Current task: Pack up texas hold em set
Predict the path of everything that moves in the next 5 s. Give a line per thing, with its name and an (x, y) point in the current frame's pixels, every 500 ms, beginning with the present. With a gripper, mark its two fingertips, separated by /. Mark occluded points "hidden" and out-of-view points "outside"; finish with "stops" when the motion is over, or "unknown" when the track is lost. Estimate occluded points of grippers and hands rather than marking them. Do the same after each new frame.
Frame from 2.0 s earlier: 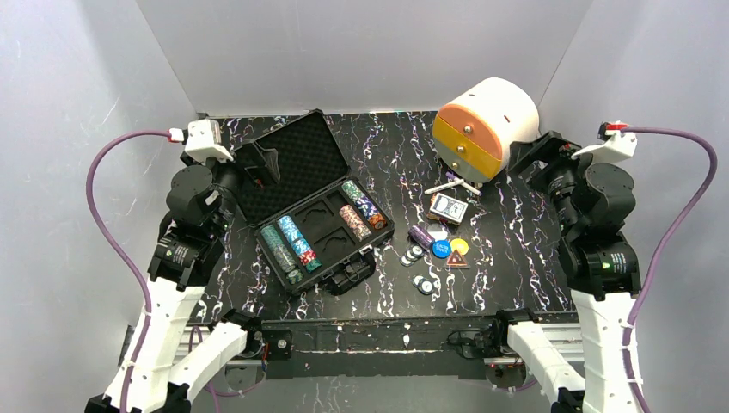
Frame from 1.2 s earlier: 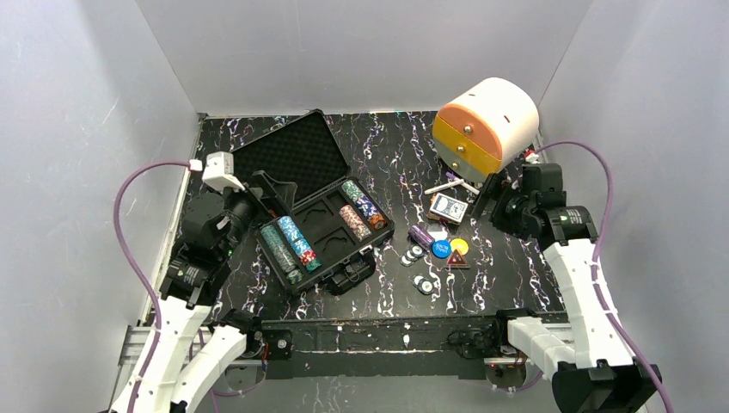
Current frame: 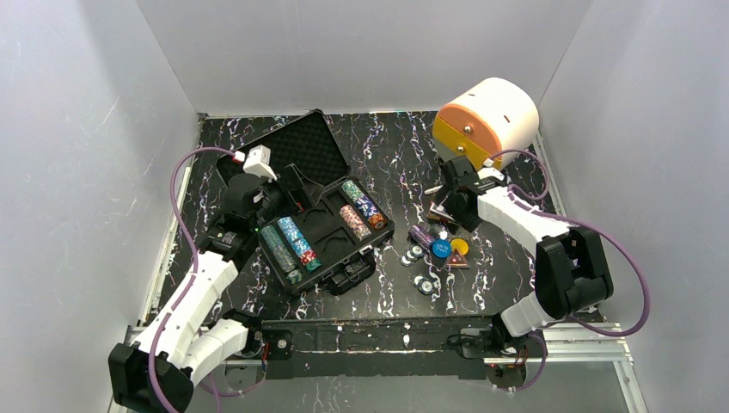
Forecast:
robot's left gripper: (297, 195)/(324, 187) (290, 199)/(318, 191) (284, 207)/(314, 199) (281, 209)/(311, 201) (281, 209)/(311, 201) (278, 209)/(309, 201) (278, 209)/(308, 201) (278, 211)/(309, 203) (278, 211)/(309, 203) (278, 212)/(309, 203) (277, 206)/(305, 195)
robot's right gripper: (441, 205)/(462, 223) (444, 191)/(456, 215) (449, 192)/(455, 217) (450, 183)/(458, 211) (448, 187)/(455, 216) (450, 195)/(455, 223) (451, 200)/(456, 225) (451, 199)/(455, 223) (448, 206)/(452, 227) (450, 216)/(451, 221) (446, 194)/(447, 200)

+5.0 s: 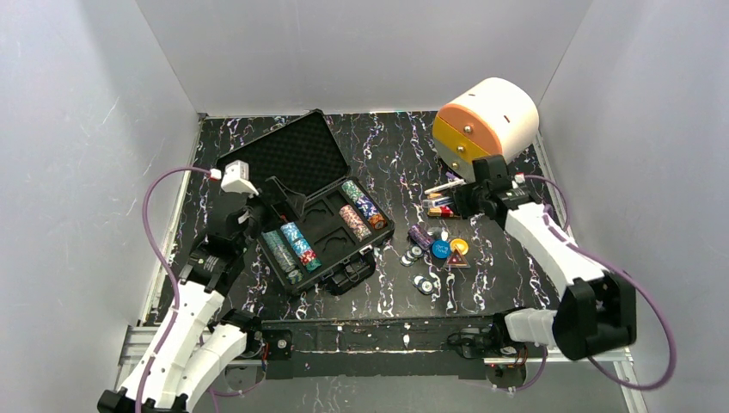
blue card deck: (439, 203) (426, 178) (419, 182) (418, 183) (414, 184) (403, 191) (397, 207) (392, 208) (376, 203) (331, 208) (318, 209)
robot's left gripper: (276, 207)/(305, 196) (330, 192)/(347, 181) (401, 203)/(409, 193) (410, 199)/(411, 193) (412, 200)/(412, 198) (394, 207)/(393, 207) (388, 220)/(387, 221) (379, 212)/(377, 218) (328, 180)/(353, 190) (259, 170)/(294, 169) (260, 178)/(295, 177)
robot's right gripper: (446, 196)/(447, 201) (427, 171)/(429, 174) (416, 174)/(417, 176) (415, 174)/(415, 176) (410, 178)/(414, 185) (408, 190)/(411, 183) (401, 200)/(399, 195) (393, 204)/(393, 202) (379, 196)/(380, 195) (326, 201)/(329, 201) (316, 204)/(320, 205)

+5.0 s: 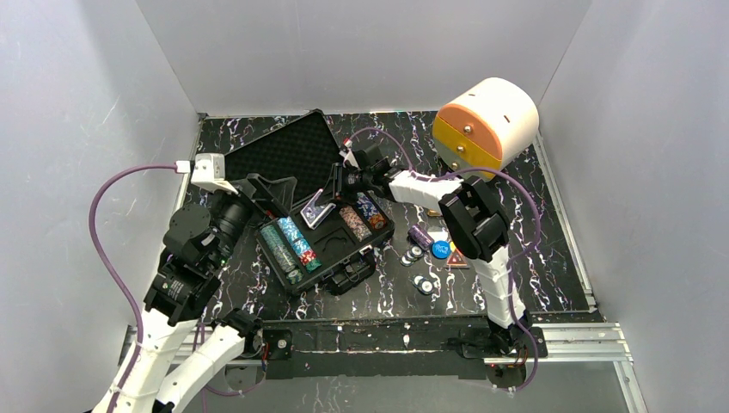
robot's right gripper: (316, 203)/(319, 205) (313, 202)/(317, 204) (309, 206)/(313, 207) (307, 207)/(313, 208) (301, 206)/(317, 209) (312, 201)/(328, 202) (318, 197)/(333, 197) (320, 205)/(331, 205) (325, 206)/(328, 206) (316, 204)/(329, 203) (316, 202)/(323, 201)

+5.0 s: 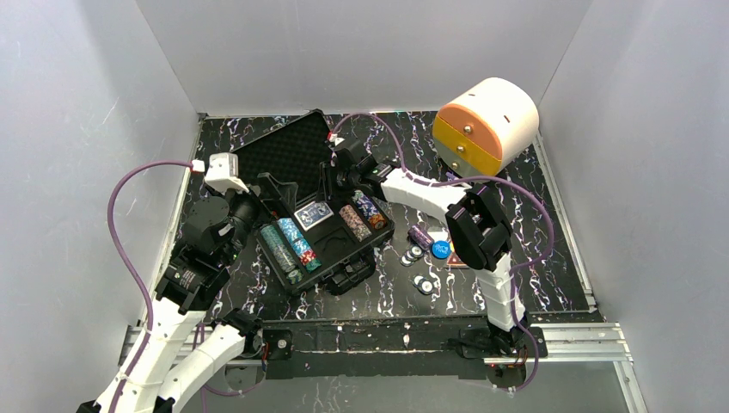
robot's left gripper: (260, 187)/(296, 183) (261, 187)/(296, 183) (261, 189)/(297, 185) (269, 187)/(303, 183) (275, 187)/(309, 183) (273, 189)/(307, 185) (274, 189)/(308, 186) (275, 188)/(309, 185) (277, 193)/(310, 190) stops
robot's right gripper: (316, 201)/(324, 200) (316, 206)/(328, 205) (336, 178)/(352, 178) (415, 186)/(443, 190) (428, 201)/(455, 212) (434, 195)/(452, 215) (433, 192)/(451, 212) (431, 188)/(448, 209) (439, 209)/(457, 228) (436, 209)/(458, 224) (437, 202)/(461, 217)

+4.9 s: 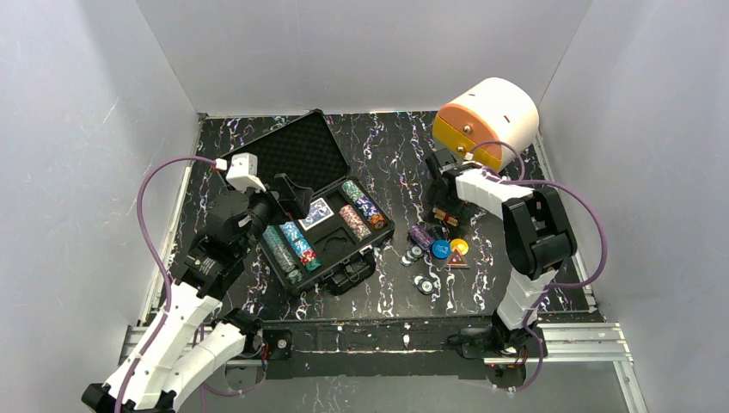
red and gold card box: (447, 213) (447, 213) (448, 213) (447, 213) (437, 212) (413, 208) (389, 208) (367, 228) (351, 241) (343, 239) (327, 232)
robot's left gripper: (279, 193)/(312, 189) (279, 193)/(312, 189) (279, 193)/(312, 189) (277, 193)/(310, 189) (277, 193)/(310, 188) (288, 192)/(320, 187) (340, 205)/(363, 194) (348, 238)/(364, 224) (350, 241)/(361, 227) (345, 247)/(349, 243) (315, 231)/(319, 226)
robot's right gripper: (436, 206)/(460, 220) (443, 207)/(465, 220) (438, 207)/(462, 220) (441, 207)/(460, 218) (441, 207)/(459, 218) (439, 200)/(459, 210) (380, 226)/(395, 218) (360, 248)/(369, 233) (357, 256)/(364, 239) (351, 252)/(360, 227) (369, 216)/(394, 209)

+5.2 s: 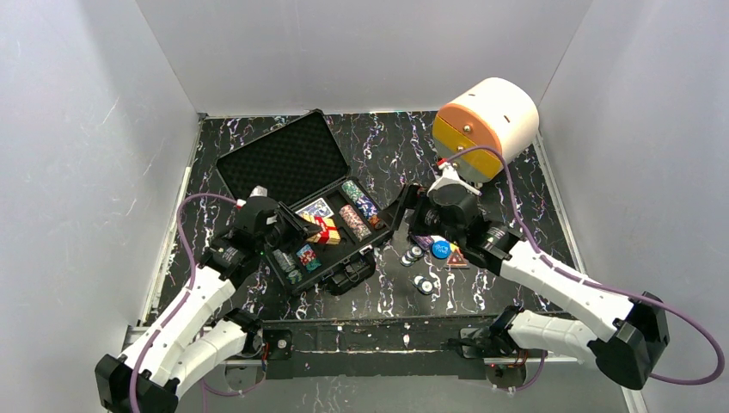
red and gold card box: (321, 229) (327, 229) (331, 230) (333, 231) (335, 234) (336, 236) (336, 240) (337, 240) (338, 240) (336, 242) (334, 245)
robot's left gripper: (316, 233)/(320, 228) (322, 232)/(326, 227) (327, 230)/(331, 225) (329, 236)/(333, 231) (330, 236)/(334, 230) (331, 241)/(334, 236) (332, 248)/(335, 242) (336, 245)/(339, 240) (337, 244)/(341, 239) (326, 252)/(341, 233) (316, 256)/(335, 234)
robot's right gripper: (380, 213)/(405, 218) (401, 209)/(426, 220) (406, 213)/(433, 222) (408, 214)/(434, 222) (408, 215)/(434, 223) (408, 217)/(435, 225) (408, 217)/(435, 226) (408, 218)/(434, 226) (407, 219)/(433, 227) stops

